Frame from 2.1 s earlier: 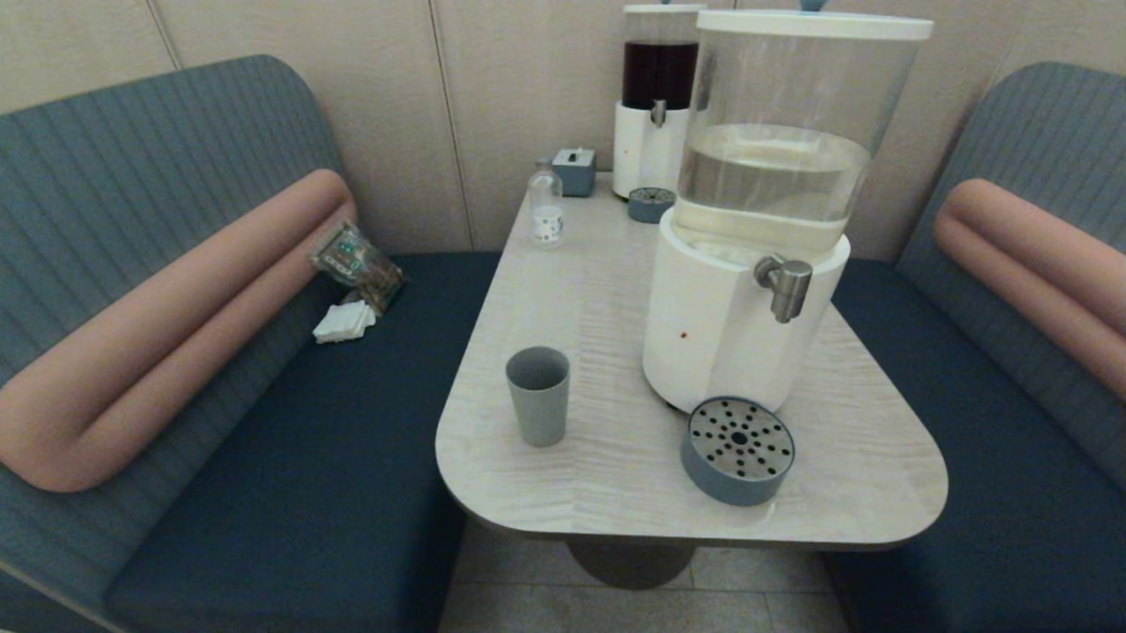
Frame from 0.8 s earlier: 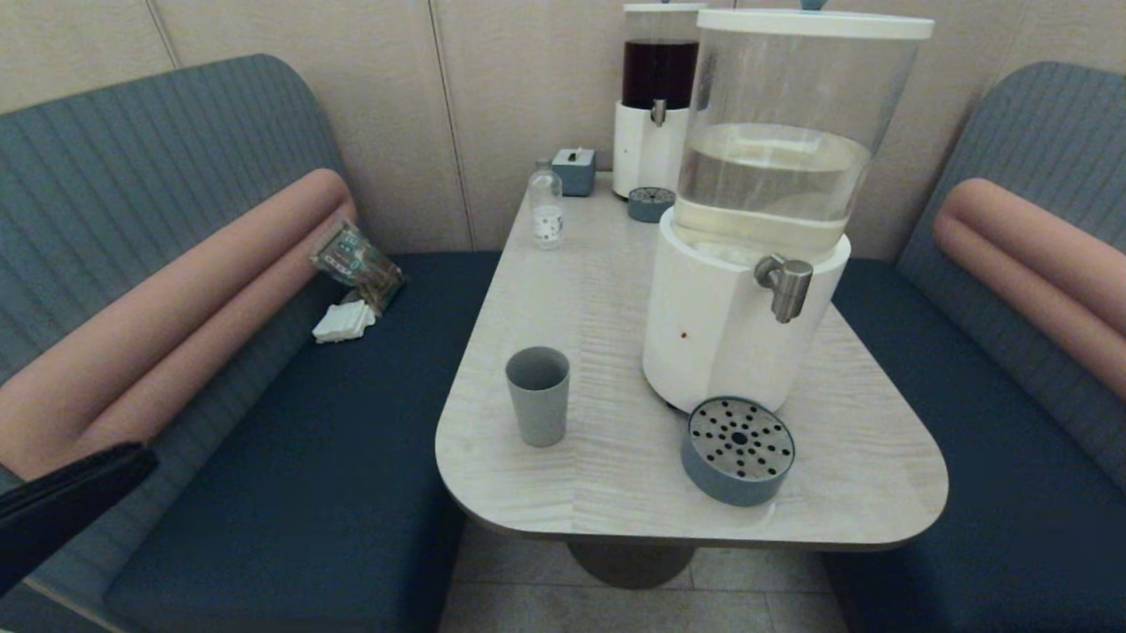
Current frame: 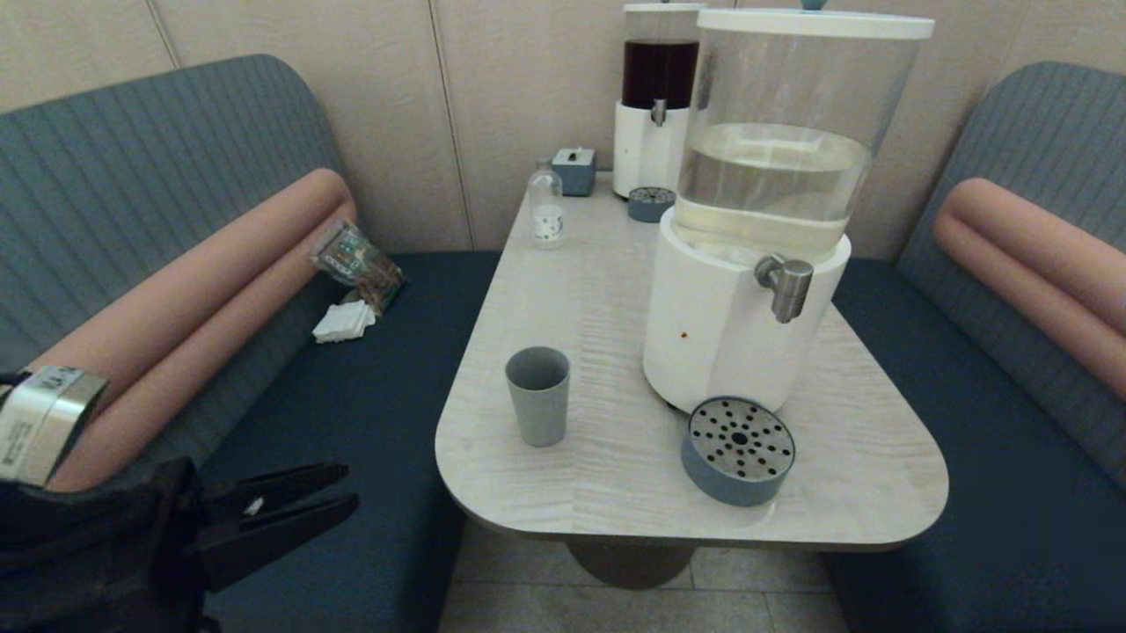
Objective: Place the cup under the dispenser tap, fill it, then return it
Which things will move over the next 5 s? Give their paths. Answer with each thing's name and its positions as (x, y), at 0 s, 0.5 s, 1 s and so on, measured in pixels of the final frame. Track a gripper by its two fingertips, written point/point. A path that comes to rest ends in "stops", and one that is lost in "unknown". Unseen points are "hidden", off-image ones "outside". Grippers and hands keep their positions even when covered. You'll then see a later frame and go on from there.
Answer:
grey plastic cup: (538, 396) (538, 396) (538, 396) (541, 393) (548, 387) (556, 384) (552, 392) (551, 391) (556, 390) (602, 387) (691, 382)
robot's left gripper: (340, 466)/(345, 490) (399, 428)/(420, 484) (451, 394)/(476, 453) (477, 371)/(507, 423) (503, 359)/(538, 406) (523, 366)/(559, 414) (540, 367)/(577, 417) (542, 361)/(580, 409) (554, 374)/(578, 403) (598, 373)/(628, 407) (689, 347)/(726, 388)

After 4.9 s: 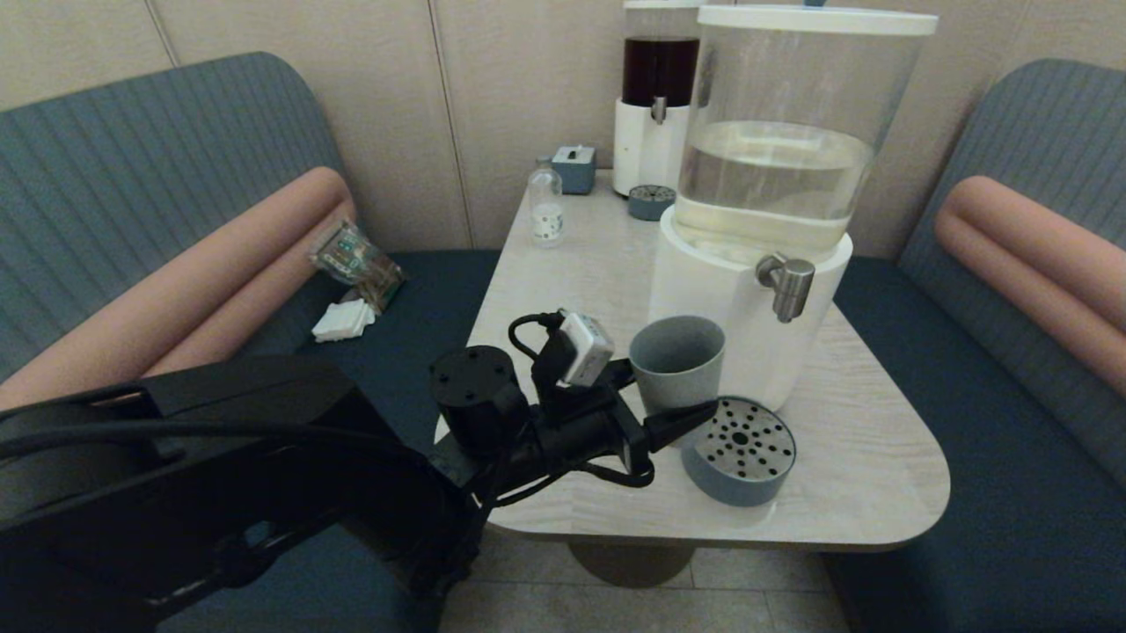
grey plastic cup: (677, 380) (726, 389) (739, 394) (747, 391) (752, 390) stops
robot's left gripper: (672, 355)/(710, 396) (721, 370)/(756, 411) (734, 372)/(768, 411) (736, 371)/(770, 409) (731, 363)/(778, 415) (715, 375)/(767, 435) (675, 400)/(732, 470) (596, 348)/(626, 375) (224, 187)/(226, 186) outside outside

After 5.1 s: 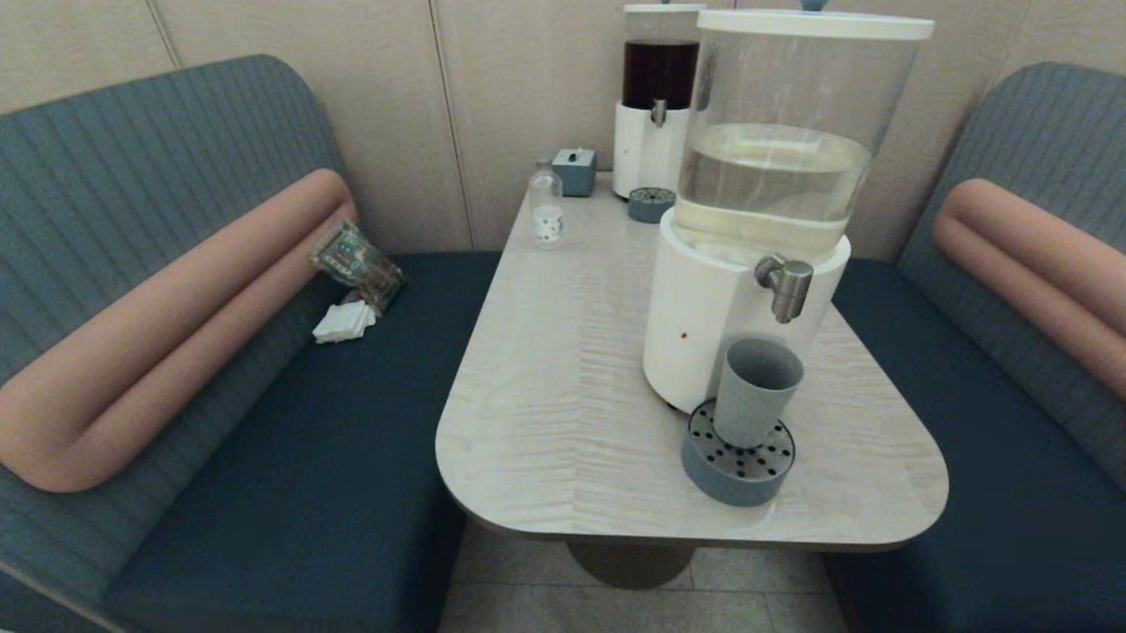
robot's right gripper: outside outside outside outside (923, 234)/(924, 234) (816, 238)/(818, 238) (776, 247)/(777, 247) (766, 251)/(768, 251) (755, 258)/(756, 258) (755, 251)/(756, 250) (756, 248)/(757, 247)

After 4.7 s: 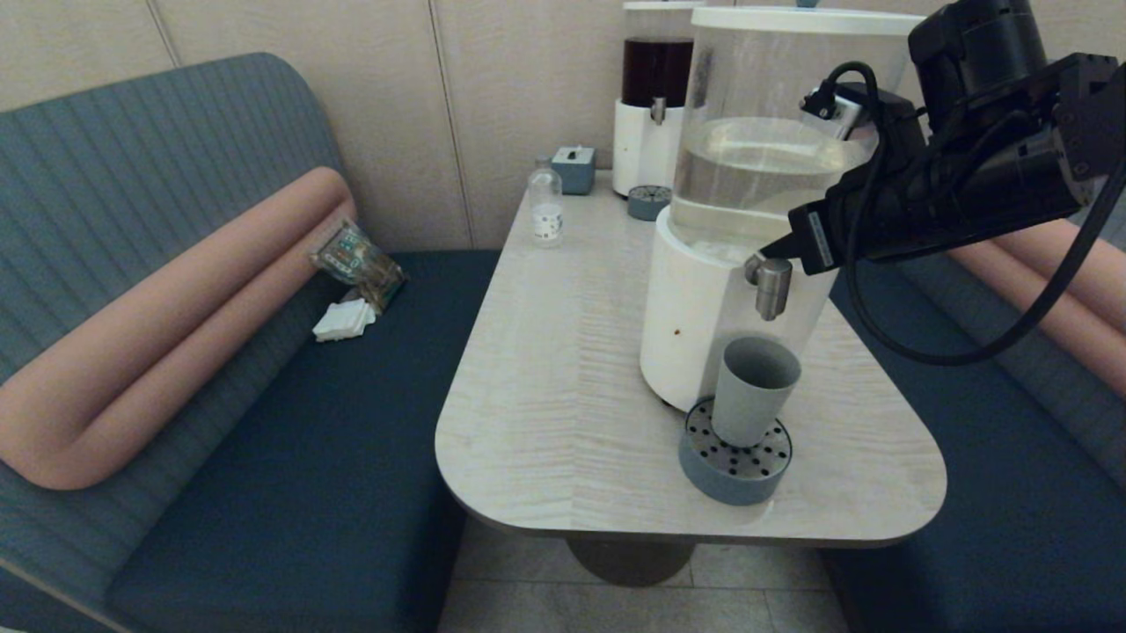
robot's right gripper: (756, 248)/(758, 248) (754, 248)/(755, 247) (746, 247)/(748, 246) (744, 246)/(746, 245) (796, 219)/(798, 219) (928, 221)/(929, 221) outside outside outside outside outside

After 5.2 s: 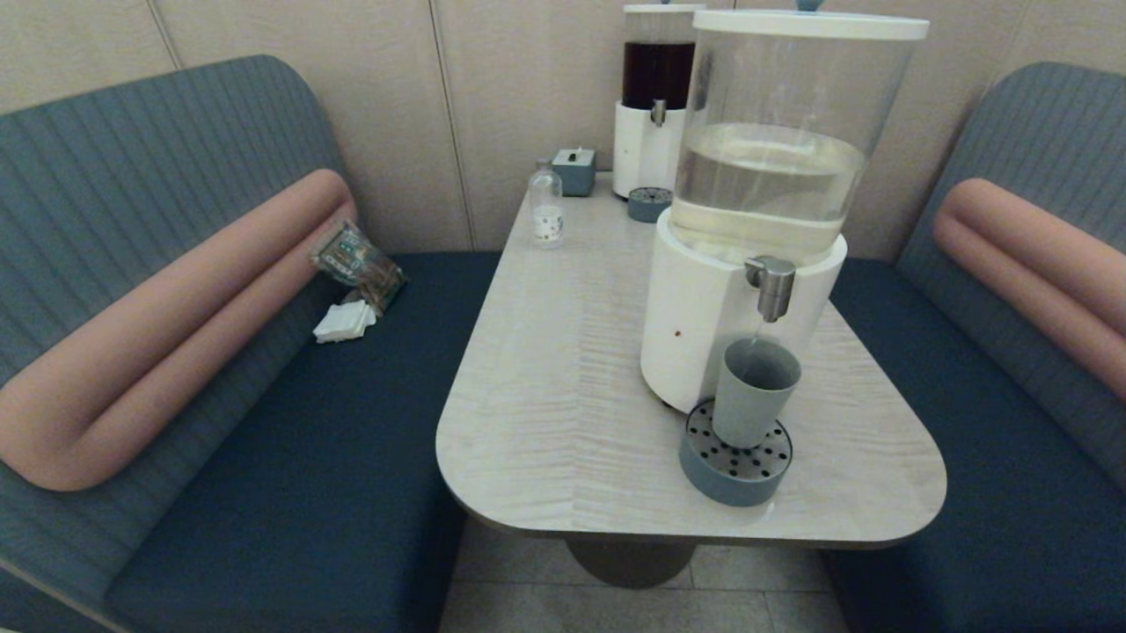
robot's left gripper: outside outside (43, 545)/(45, 547) (258, 354)/(259, 356) (489, 316)/(490, 317) (651, 240)/(653, 241) (674, 225)/(676, 225) (660, 312)/(662, 312) (693, 267)/(695, 268) (707, 286)/(709, 287) (714, 280)/(715, 281)

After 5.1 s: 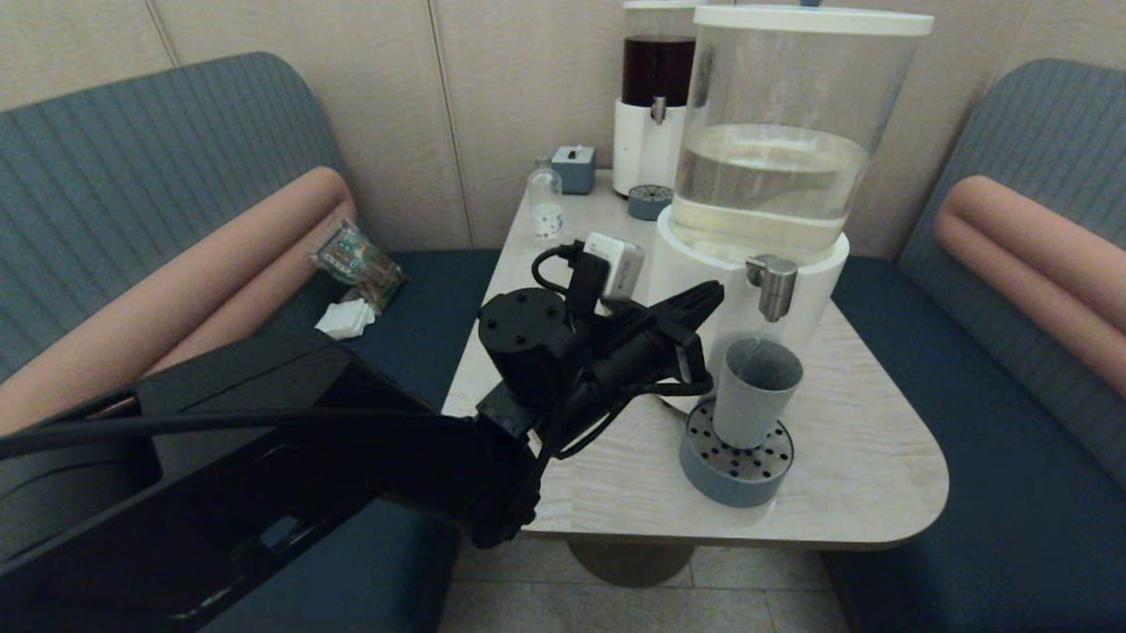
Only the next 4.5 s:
robot's left gripper: (716, 284)/(718, 285) (725, 261)/(727, 261) (730, 252)/(732, 253) (734, 253)/(735, 254) (742, 254)/(744, 255) (760, 253)/(761, 253) (780, 249)/(781, 249) (768, 244)/(769, 244) (710, 249)/(712, 249) (702, 262)/(704, 263)

